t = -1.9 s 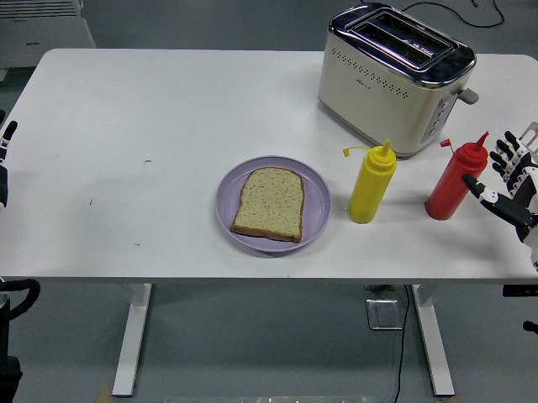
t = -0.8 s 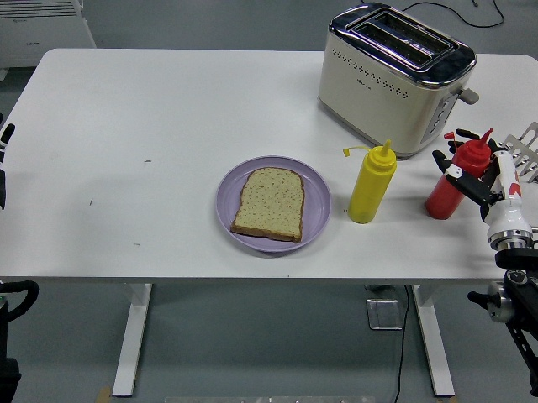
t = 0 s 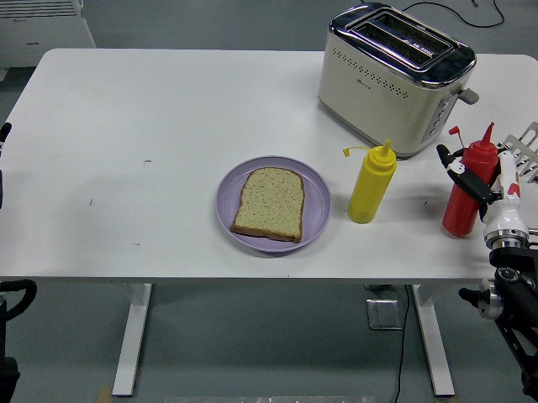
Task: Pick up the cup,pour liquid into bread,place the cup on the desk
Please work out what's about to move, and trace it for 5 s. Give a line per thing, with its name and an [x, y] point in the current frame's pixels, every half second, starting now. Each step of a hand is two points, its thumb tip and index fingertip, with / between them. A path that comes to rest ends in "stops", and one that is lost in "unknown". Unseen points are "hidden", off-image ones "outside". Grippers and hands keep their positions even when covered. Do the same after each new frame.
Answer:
red squeeze bottle: [470, 186] [484, 162] [490, 98] [426, 46] [370, 47] [365, 63] [372, 58] [391, 28] [349, 84] [379, 31] [450, 9]
right robot hand: [440, 147]/[451, 156] [458, 120]/[470, 130] [451, 62]/[464, 69] [369, 51]/[388, 31] [314, 76]/[329, 32] [316, 99]/[310, 57] [323, 97]/[315, 55] [335, 67]/[331, 23] [309, 123]/[296, 88] [326, 55]/[337, 25] [403, 11]/[424, 0]

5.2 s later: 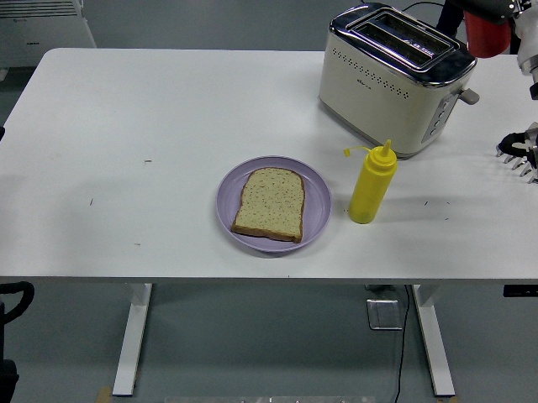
red squeeze bottle: [489, 8] [536, 55] [536, 109] [536, 157] [507, 169] [471, 171] [458, 171] [455, 171] [459, 175] [456, 181] [453, 181]
right robot hand: [450, 0]/[471, 0] outside outside outside [497, 117]/[504, 126] [455, 128]/[466, 137] [442, 130]/[454, 137] [439, 133]/[451, 139] [440, 141]/[452, 147] [434, 153]/[446, 158] [430, 153]/[442, 157]

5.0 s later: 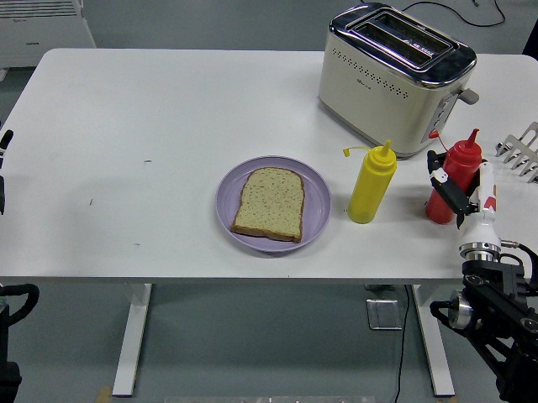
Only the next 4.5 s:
right robot hand: [430, 153]/[442, 157] [432, 155]/[446, 140] [430, 169]/[467, 139] [448, 183]/[486, 154] [467, 188]/[500, 166] outside outside outside outside outside

